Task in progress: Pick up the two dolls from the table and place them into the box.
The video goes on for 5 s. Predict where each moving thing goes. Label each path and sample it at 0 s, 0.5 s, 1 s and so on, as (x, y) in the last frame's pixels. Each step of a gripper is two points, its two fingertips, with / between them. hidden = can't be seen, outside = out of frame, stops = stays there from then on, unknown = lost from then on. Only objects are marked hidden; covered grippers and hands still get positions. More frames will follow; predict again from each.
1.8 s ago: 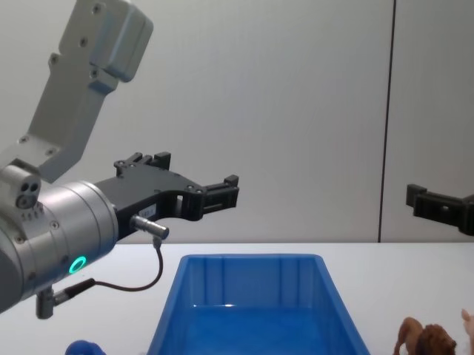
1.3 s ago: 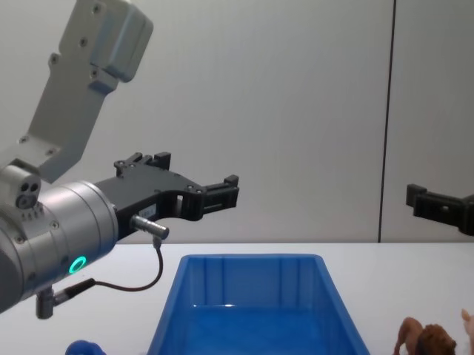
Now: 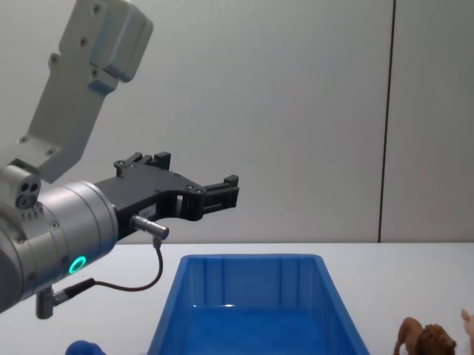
pink toy pig: (470, 331) (470, 331) (470, 331) (470, 331) (467, 305) (452, 256) (393, 214) (294, 275) (230, 347) stops
right gripper: outside outside outside outside outside (436, 249)/(456, 240) (389, 233)/(410, 224) (323, 236)/(352, 224) (297, 249)/(338, 233) (331, 253)/(378, 236) (374, 276)/(423, 259)

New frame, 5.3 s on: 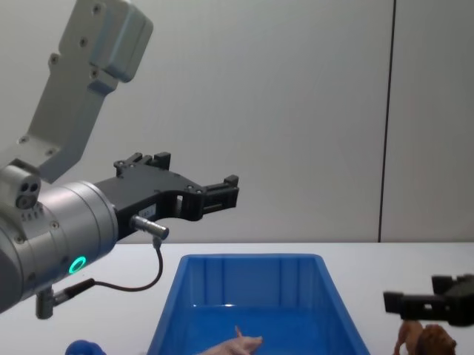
pink toy pig: (233, 348) (233, 348) (233, 348) (233, 348) (233, 348) (229, 348) (212, 347) (205, 347) stops
brown toy lion: (425, 340) (425, 340) (427, 334) (426, 309) (404, 237) (345, 216) (284, 302) (265, 336) stops
left gripper: (164, 160)/(232, 184) (164, 160)/(232, 184) (164, 160)/(232, 184) (164, 160)/(232, 184) (164, 160)/(232, 184) (164, 160)/(232, 184) (164, 160)/(232, 184) (164, 160)/(232, 184) (160, 160)/(228, 186) (107, 187)/(176, 217) (60, 245)/(131, 274)
right gripper: (391, 302)/(440, 285) (397, 331)/(442, 315) (408, 334)/(442, 320) (416, 308)/(439, 296) (393, 234)/(417, 224) (343, 196)/(371, 186) (322, 212)/(366, 200) (355, 221)/(403, 206) (399, 230)/(447, 215) (413, 233)/(459, 217) (416, 234)/(462, 218)

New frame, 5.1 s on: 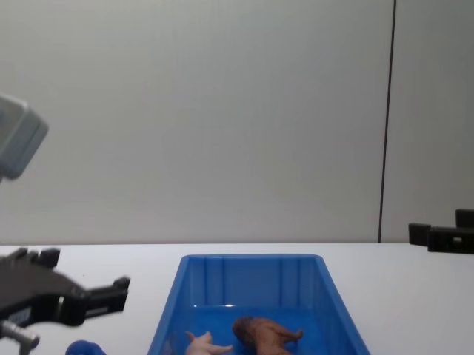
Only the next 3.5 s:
round blue toy: (85, 351) (85, 351) (85, 351) (85, 351) (82, 351) (77, 326) (102, 246) (179, 201)
left gripper: (51, 257)/(122, 285) (48, 311)/(117, 340) (56, 336)/(124, 354) (51, 344)/(118, 354) (57, 351)/(100, 354) (59, 324)/(96, 335) (85, 245)/(120, 256) (160, 195)/(198, 211)

